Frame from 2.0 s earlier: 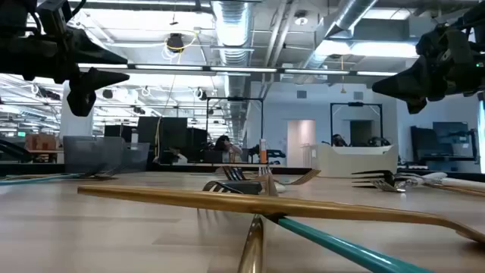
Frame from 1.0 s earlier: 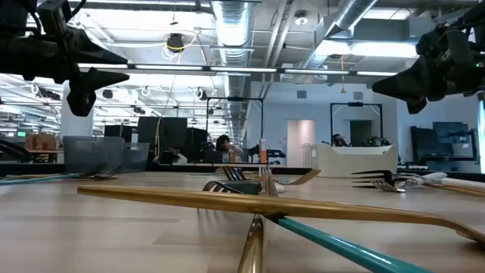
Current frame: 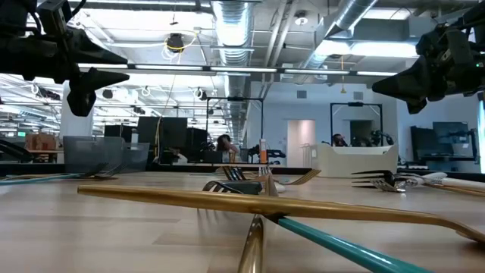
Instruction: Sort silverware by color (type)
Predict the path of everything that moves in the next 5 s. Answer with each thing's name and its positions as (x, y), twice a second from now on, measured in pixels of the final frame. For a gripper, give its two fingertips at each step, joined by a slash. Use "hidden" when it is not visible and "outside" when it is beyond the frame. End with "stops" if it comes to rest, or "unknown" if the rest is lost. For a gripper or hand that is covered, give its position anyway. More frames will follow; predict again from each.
robot's left gripper: (128, 77)/(126, 64) (128, 77)/(126, 64) (130, 83)/(131, 74) (130, 83)/(131, 73) (131, 54)/(130, 42) (131, 26)/(127, 14) (155, 33)/(155, 24) (187, 44)/(193, 30) (181, 80)/(188, 70) (178, 101)/(182, 92) (165, 108)/(167, 100)
robot's right gripper: (373, 90)/(372, 92) (373, 90)/(372, 92) (373, 91)/(372, 93) (373, 90)/(372, 92) (370, 65)/(369, 70) (361, 39)/(360, 43) (348, 72)/(350, 74) (339, 79)/(340, 81) (368, 121)/(368, 122) (401, 146)/(396, 148) (412, 171)/(408, 170)

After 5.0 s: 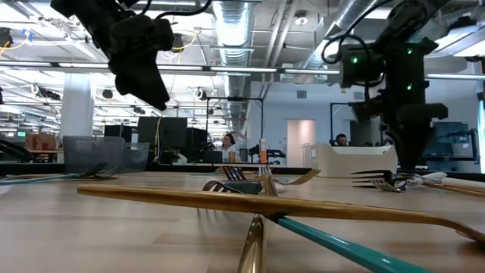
black fork with teal handle: (418, 179) (419, 179) (417, 174) (414, 159) (413, 142) (387, 118) (352, 132) hidden hidden hidden hidden
slim gold fork: (443, 187) (444, 187) (446, 183) (440, 173) (427, 161) (388, 182) stops
silver fork with white handle: (411, 181) (411, 182) (409, 179) (412, 181) (419, 188) stops
robot's left gripper: (165, 108)/(167, 100) (155, 110)/(157, 103) (153, 111)/(156, 104) (159, 108)/(163, 101) (170, 93)/(174, 82) (169, 92)/(172, 83) (174, 93)/(177, 86) (172, 96)/(177, 89) stops
robot's right gripper: (412, 171)/(408, 170) (427, 185)/(420, 183) (431, 186)/(431, 186) (452, 169)/(452, 169) (417, 145)/(418, 145) (393, 122)/(393, 122) (362, 137)/(362, 136) (366, 152)/(366, 151) (350, 136)/(354, 135) (300, 113)/(306, 117) (294, 131)/(304, 137)

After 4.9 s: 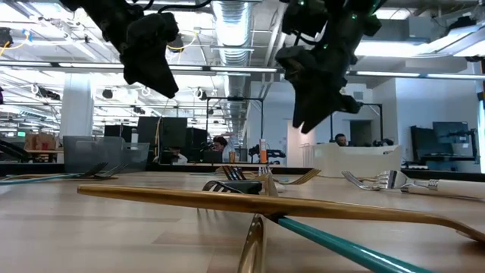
robot's left gripper: (174, 96)/(177, 91) (172, 96)/(171, 91) (141, 121)/(137, 119) (141, 122)/(140, 118) (144, 122)/(146, 119) (150, 104)/(153, 100) (141, 118)/(141, 115) (140, 125)/(140, 121) (130, 130)/(131, 126) (146, 123)/(147, 119) (168, 105)/(170, 100)
robot's right gripper: (295, 127)/(304, 133) (294, 136)/(307, 143) (304, 118)/(318, 128) (301, 126)/(313, 132) (292, 134)/(304, 141) (314, 95)/(324, 102) (375, 102)/(393, 108) (382, 134)/(403, 139) (389, 153)/(407, 160) (405, 166)/(423, 168) (362, 169)/(378, 169)

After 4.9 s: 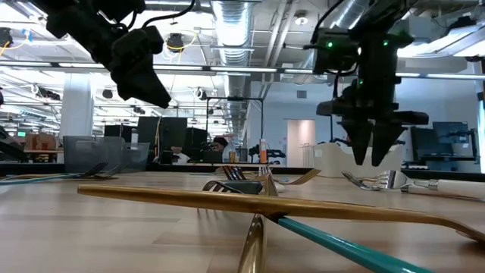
slim gold fork: (388, 182) (348, 163) (288, 129) (248, 74) (243, 59) (234, 61) (209, 73) (145, 120) (129, 149) (129, 154) (129, 156)
robot's left gripper: (168, 105)/(170, 100) (167, 106)/(170, 101) (195, 69)/(198, 59) (214, 46)/(217, 30) (236, 50)/(240, 35) (248, 53)/(249, 50) (215, 71)/(215, 71) (133, 114)/(133, 114) (128, 119)/(135, 118) (145, 98)/(157, 94) (158, 75)/(166, 68)
robot's right gripper: (360, 165)/(377, 165) (369, 193)/(376, 192) (281, 123)/(282, 124) (246, 67)/(246, 67) (242, 58)/(243, 59) (243, 57)/(243, 58) (247, 57)/(250, 66) (253, 73)/(258, 82) (252, 75)/(258, 86) (263, 86)/(270, 97) (314, 75)/(324, 85)

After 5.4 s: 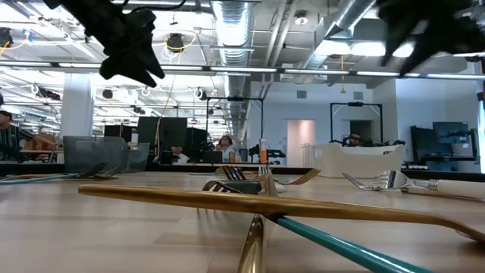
robot's left gripper: (156, 85)/(163, 78) (180, 85)/(184, 76) (194, 88)/(203, 75) (176, 46)/(184, 34) (152, 21)/(155, 8) (152, 35)/(153, 18) (145, 44)/(145, 30) (148, 44)/(150, 29) (149, 44)/(153, 30) (150, 45)/(155, 30) (160, 37)/(165, 22)
robot's right gripper: (379, 68)/(395, 79) outside outside outside outside (408, 116)/(419, 121) (418, 144)/(428, 149) (425, 170)/(433, 173) (424, 177)/(429, 179) (411, 194)/(412, 194) (340, 102)/(340, 103)

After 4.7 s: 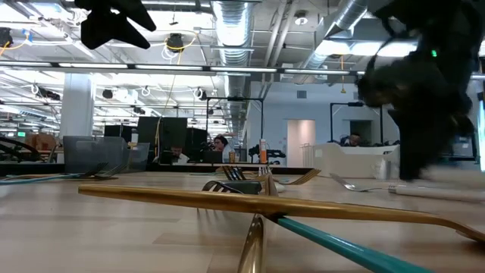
silver fork with white handle: (432, 174) hidden hidden hidden hidden hidden hidden hidden hidden hidden (80, 234)
robot's left gripper: (149, 45)/(154, 30) (191, 1)/outside outside outside outside outside outside outside outside outside (32, 17)/outside
robot's right gripper: (402, 177)/(403, 177) (281, 23)/(281, 24) outside outside outside outside outside (238, 1)/(241, 12) (240, 8)/(244, 19) (258, 35)/(263, 46) (301, 58)/(308, 69)

